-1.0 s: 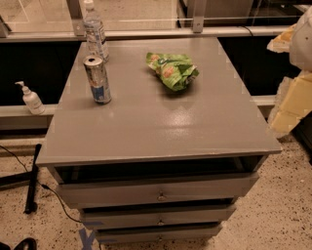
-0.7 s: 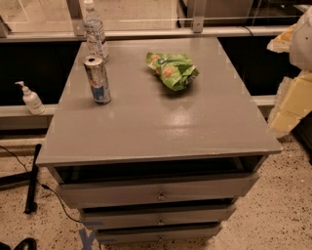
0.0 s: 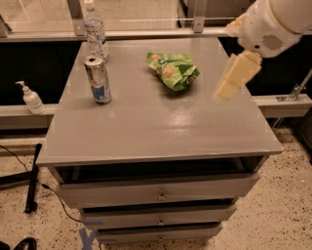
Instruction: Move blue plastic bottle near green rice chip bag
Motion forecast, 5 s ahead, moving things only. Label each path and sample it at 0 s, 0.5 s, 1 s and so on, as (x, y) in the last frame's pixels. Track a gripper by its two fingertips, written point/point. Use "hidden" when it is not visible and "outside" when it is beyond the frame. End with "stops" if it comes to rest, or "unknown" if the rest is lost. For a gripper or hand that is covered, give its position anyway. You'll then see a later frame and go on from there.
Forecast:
clear plastic bottle with blue label: (96, 34) (96, 34) (96, 34) (96, 34) (96, 34) (96, 34) (96, 34) (97, 33) (99, 31) (111, 24) (142, 12)
robot gripper with yellow fingers: (217, 98)/(225, 30) (175, 62)/(189, 10) (140, 27)/(161, 0) (136, 26)/(158, 0) (115, 30)/(140, 0) (97, 35)/(124, 7) (85, 39)/(110, 16) (81, 34)/(98, 18) (86, 29)/(97, 20) (96, 23)/(108, 13) (126, 11)/(139, 5)

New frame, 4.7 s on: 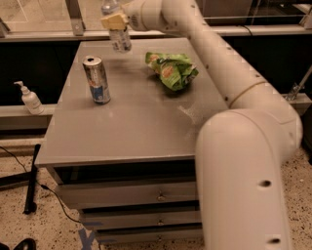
clear plastic bottle with blue label: (117, 22) (154, 7) (190, 7) (211, 22) (200, 47) (191, 62) (188, 64) (184, 65) (184, 63) (186, 63) (188, 63)
green rice chip bag: (173, 70) (173, 70) (173, 70) (173, 70) (168, 68) (163, 66) (163, 66) (161, 65) stops
robot gripper with yellow fingers: (101, 21)/(114, 10) (138, 5)/(152, 3) (173, 1)/(187, 0) (193, 16)/(209, 10) (184, 45)/(200, 35) (175, 62)/(192, 50) (172, 65)/(189, 51) (169, 66)/(186, 52) (168, 65)/(187, 50) (166, 68)/(193, 46) (160, 78)/(206, 42)

